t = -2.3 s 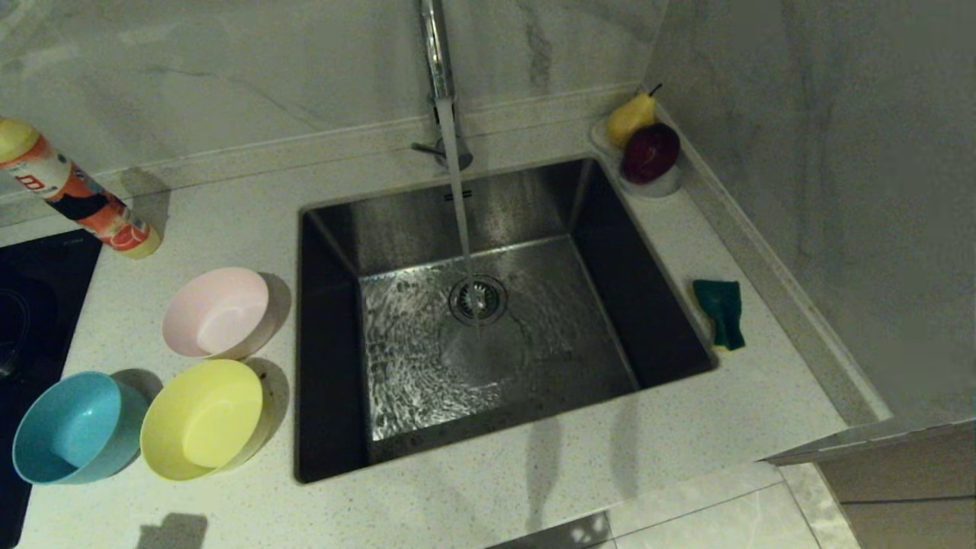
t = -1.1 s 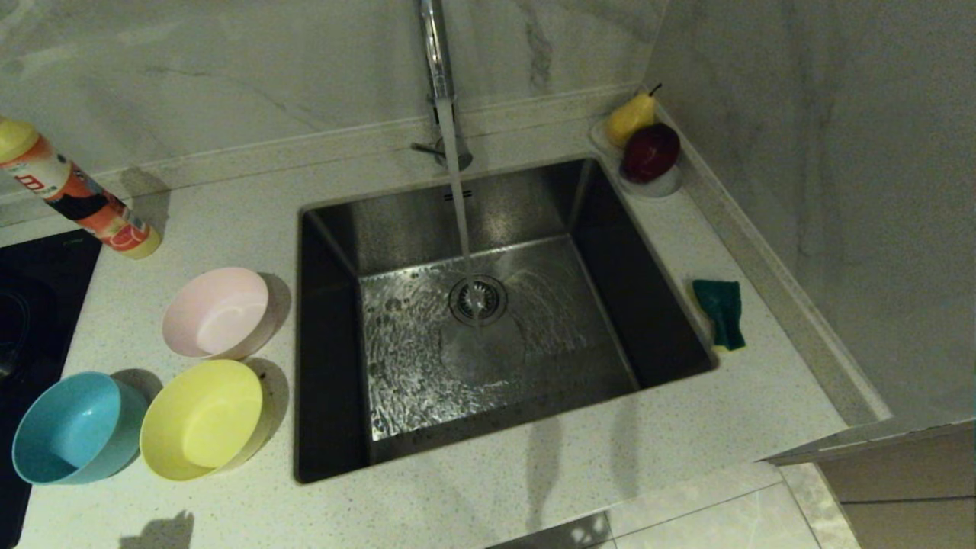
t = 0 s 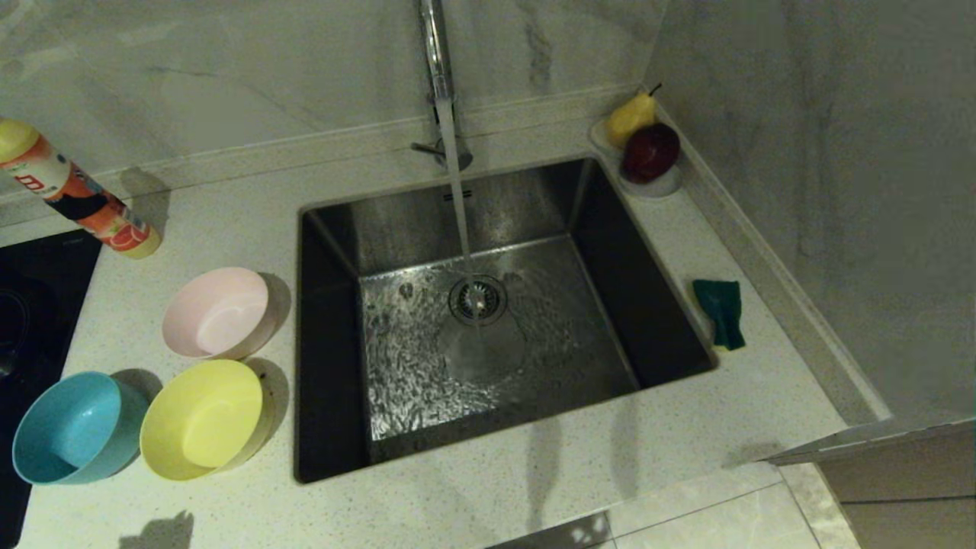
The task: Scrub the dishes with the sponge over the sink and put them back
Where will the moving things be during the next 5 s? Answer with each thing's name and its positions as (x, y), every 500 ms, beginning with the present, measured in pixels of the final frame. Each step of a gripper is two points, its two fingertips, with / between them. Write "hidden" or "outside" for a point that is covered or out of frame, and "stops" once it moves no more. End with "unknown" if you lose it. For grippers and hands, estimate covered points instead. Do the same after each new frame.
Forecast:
robot's right gripper: outside outside (934, 396)/(935, 395) (805, 386)/(807, 385) (756, 382)/(784, 373) (712, 373)/(768, 359) (699, 347)/(765, 333) (694, 343)/(764, 329) (693, 341)/(764, 328) (693, 342)/(764, 329) (711, 338)/(744, 332)

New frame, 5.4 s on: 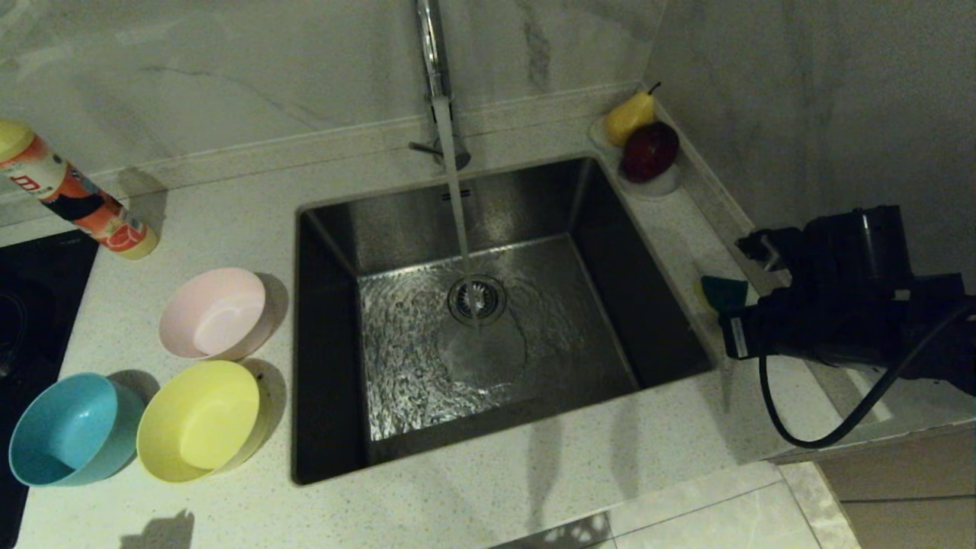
green and yellow sponge: (727, 310) (736, 303) (744, 291) (753, 310) (751, 322) (709, 329) (694, 334) (684, 355) (686, 369) (684, 365) (674, 357)
robot's right gripper: (727, 335)/(729, 335) (736, 320)/(737, 319) (745, 309)/(746, 309) (749, 332)/(750, 332) (748, 341)/(749, 340) (707, 356)/(708, 355) (690, 362)/(691, 361) (684, 372)/(686, 372) (685, 397)/(687, 396) (688, 385)/(689, 385) (677, 380)/(678, 379)

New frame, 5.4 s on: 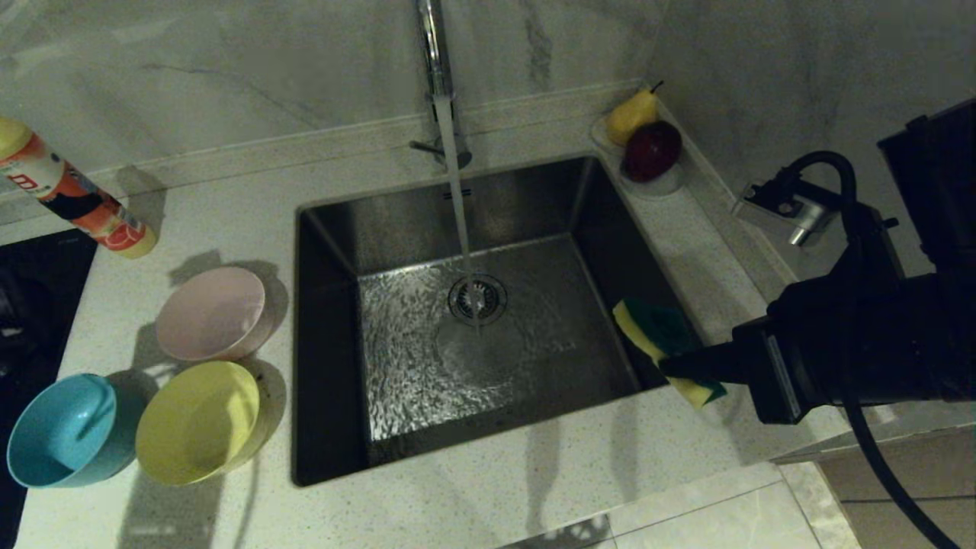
green and yellow sponge: (666, 351) (662, 350) (659, 349) (655, 351) (648, 354) (645, 357) (645, 360) (643, 359) (642, 357) (646, 359) (659, 360)
blue bowl: (75, 432) (75, 432) (75, 432) (75, 432) (75, 432) (75, 432) (75, 432) (74, 431) (61, 416) (36, 359) (87, 262)
robot's left gripper: outside outside (10, 396)/(12, 396) (16, 402)/(25, 394) outside/(43, 397) (13, 478)/(86, 412) (20, 491)/(97, 419) (33, 485)/(92, 430) (35, 453)/(38, 451) outside outside
robot's right gripper: (668, 372)/(669, 372) (663, 370)/(665, 370) (659, 368)/(661, 367) (655, 372)/(657, 371) (651, 371)/(652, 371) (646, 374)/(647, 373) (646, 379)/(647, 379) (645, 379)/(646, 379) (644, 375)/(645, 374) (646, 378)/(648, 377) (653, 379)/(655, 378)

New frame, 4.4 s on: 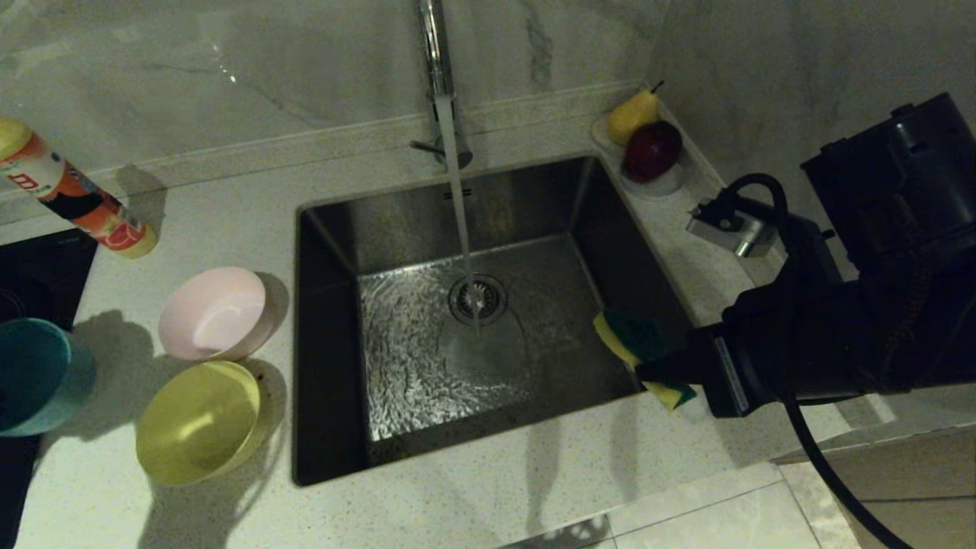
green and yellow sponge: (644, 358) (657, 360) (669, 360) (673, 351) (673, 347) (676, 347) (678, 350) (679, 352) (685, 350) (691, 352) (694, 363)
blue bowl: (26, 378) (77, 282) (148, 201) (335, 218) (414, 236) (440, 251) (429, 243) (418, 234) (385, 201) (323, 128) (279, 66)
robot's left gripper: outside outside (129, 238)/(131, 235) (307, 238)/(309, 237) (385, 256)/(388, 254) (409, 272)/(411, 271) (411, 282)/(413, 281) (402, 277)/(405, 276) (347, 220)/(350, 219) (275, 134)/(278, 133) (251, 76)/(254, 75)
robot's right gripper: (645, 377)/(646, 376) (650, 378)/(652, 378) (672, 381)/(673, 380) (670, 372)/(671, 372) (673, 369)/(674, 368) (674, 369)/(675, 368) (673, 370)/(675, 369) (675, 376)/(676, 376) (682, 374)/(683, 373) (690, 371)/(691, 371) (694, 391)/(696, 391)

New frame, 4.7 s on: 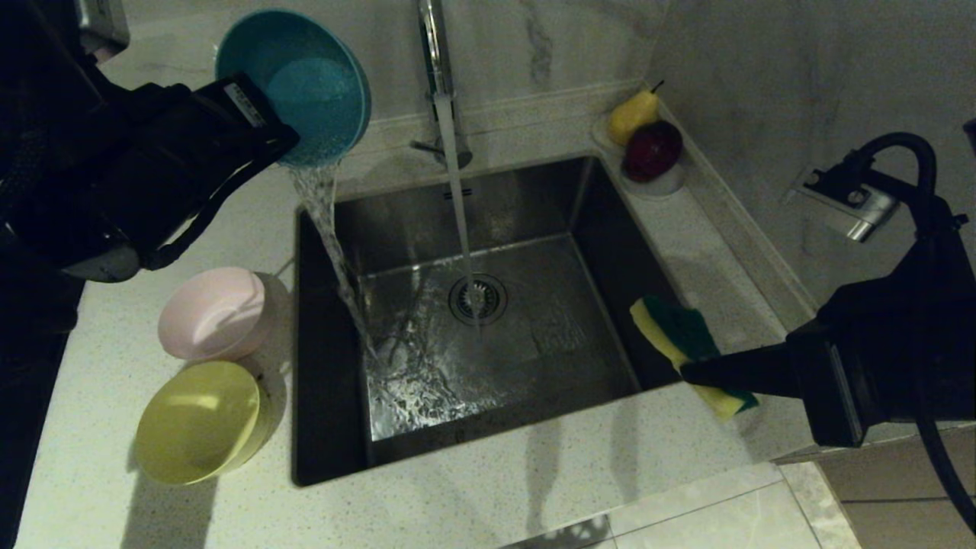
green and yellow sponge: (692, 355) (695, 370) (697, 384) (695, 382) (680, 380) (659, 379) (639, 377) (574, 336) (525, 330) (506, 327) (495, 322)
blue bowl: (293, 88) (267, 47) (241, 5) (222, 2) (249, 78) (300, 194) (352, 309) (407, 320) (441, 294) (455, 295) (463, 307)
robot's left gripper: (256, 103)/(259, 102) (222, 30)/(225, 29) outside outside (214, 39)/(217, 38) (259, 273)/(263, 273) (317, 329)/(320, 329) (373, 304)/(376, 304) (395, 272)/(398, 273) (408, 270)/(411, 271) (422, 284)/(426, 284)
robot's right gripper: (690, 378)/(691, 378) (696, 399)/(697, 399) (694, 405)/(695, 405) (689, 410)/(691, 410) (705, 391)/(706, 390) (717, 417)/(717, 416) (647, 408)/(648, 408) (564, 352)/(565, 352) (517, 347)/(518, 348) (490, 344)/(491, 345) (485, 338)/(486, 338)

